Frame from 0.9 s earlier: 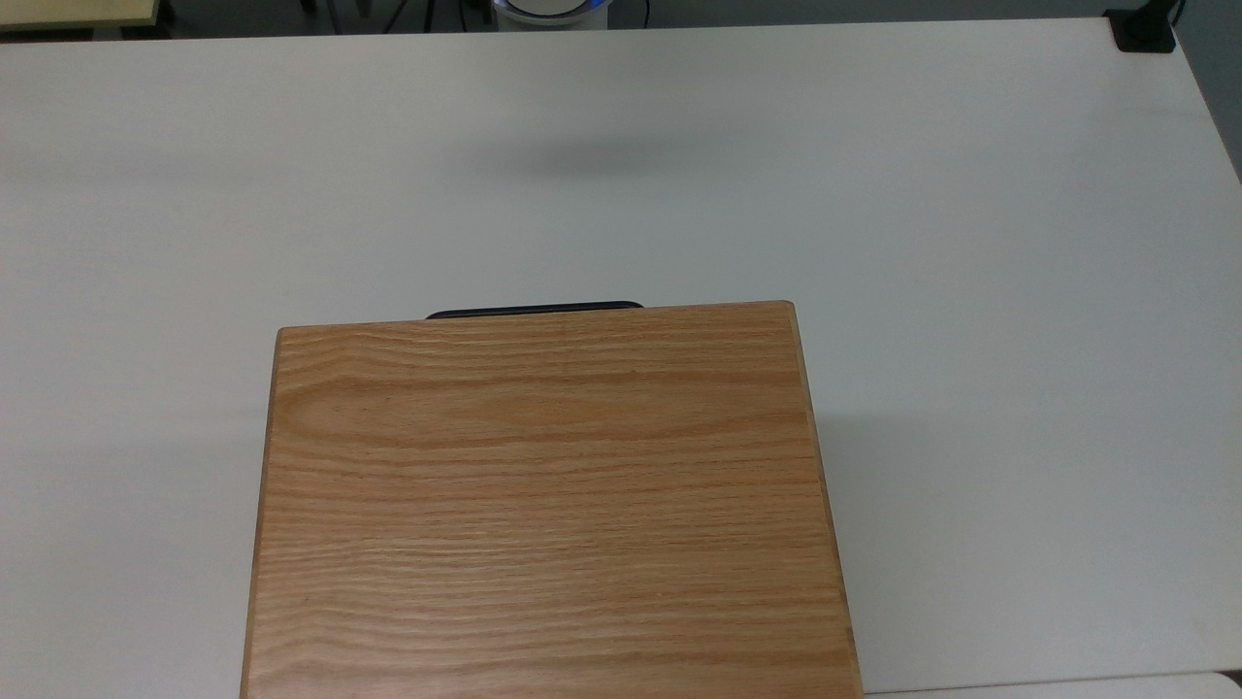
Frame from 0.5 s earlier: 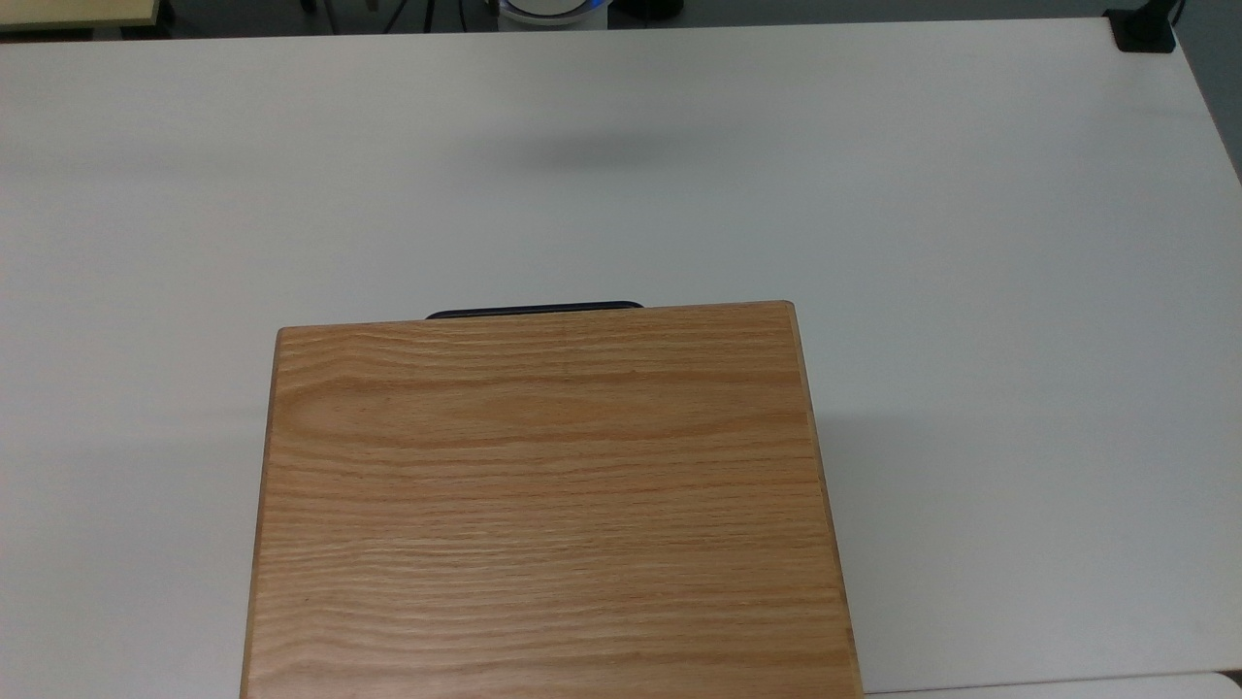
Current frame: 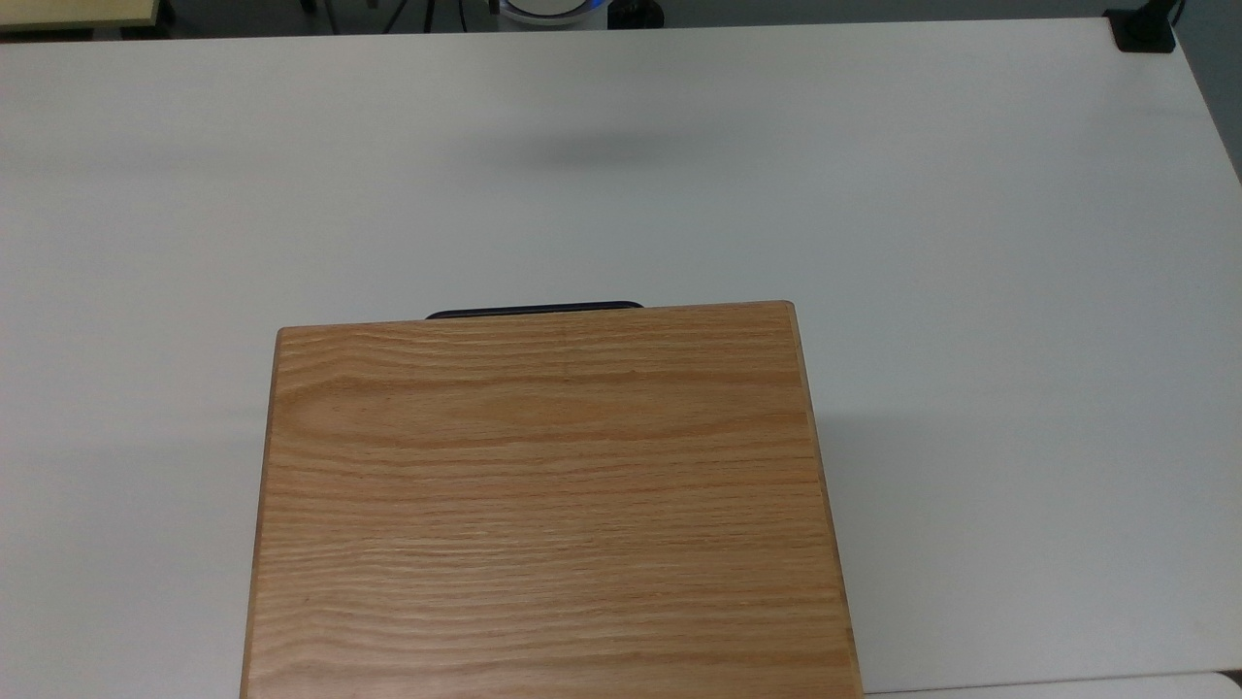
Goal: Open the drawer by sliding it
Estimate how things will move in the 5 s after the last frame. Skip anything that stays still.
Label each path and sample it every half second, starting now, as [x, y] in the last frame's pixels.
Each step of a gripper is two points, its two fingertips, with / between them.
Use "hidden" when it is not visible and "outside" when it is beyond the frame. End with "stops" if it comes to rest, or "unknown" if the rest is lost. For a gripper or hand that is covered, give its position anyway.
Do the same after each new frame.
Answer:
gripper: [382, 1]/[492, 5] [382, 1]/[492, 5] outside/[500, 9] [397, 5]/[505, 14] [397, 22]/[506, 30] [438, 57]/[544, 65] [494, 100]/[560, 145] [529, 212]/[545, 264] [538, 297]/[544, 335] [533, 305]/[538, 335] [544, 321]/[547, 334]

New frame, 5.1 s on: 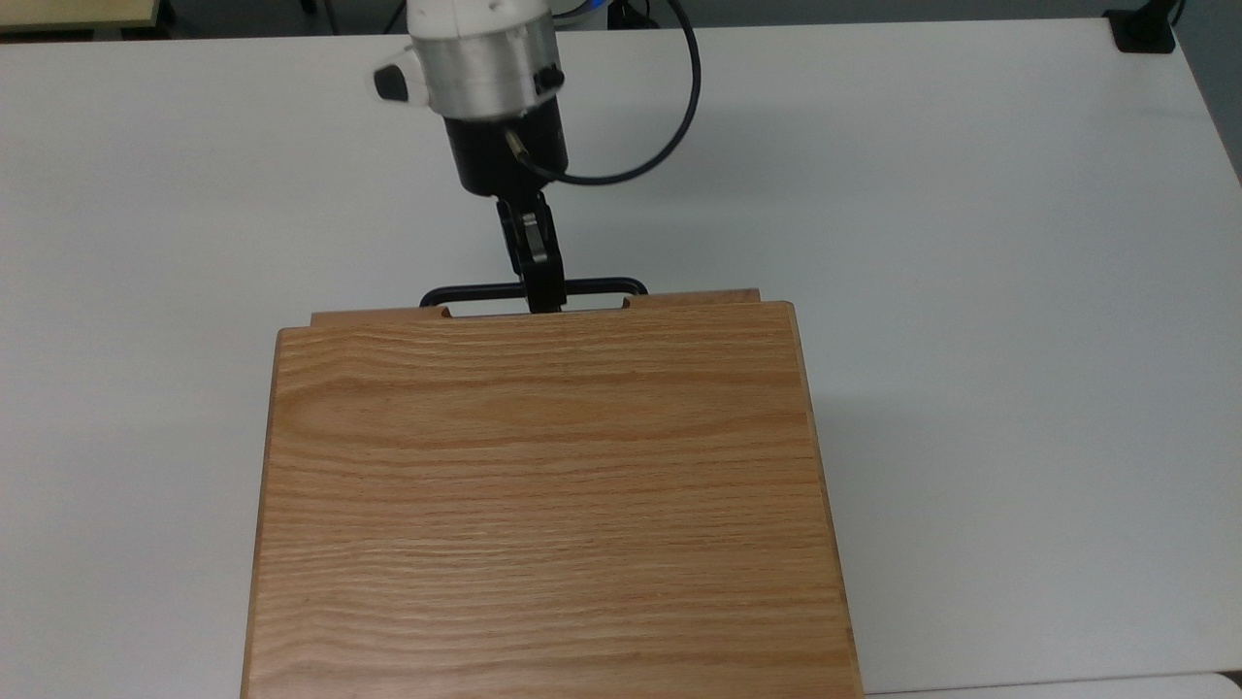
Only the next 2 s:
wooden drawer with black handle: [545, 480] [543, 425] [538, 335] [534, 256] [536, 227]
gripper: [550, 322]/[553, 333] [553, 274]/[556, 283] [544, 198]/[548, 206] [539, 110]/[544, 118] [528, 57]/[551, 77]

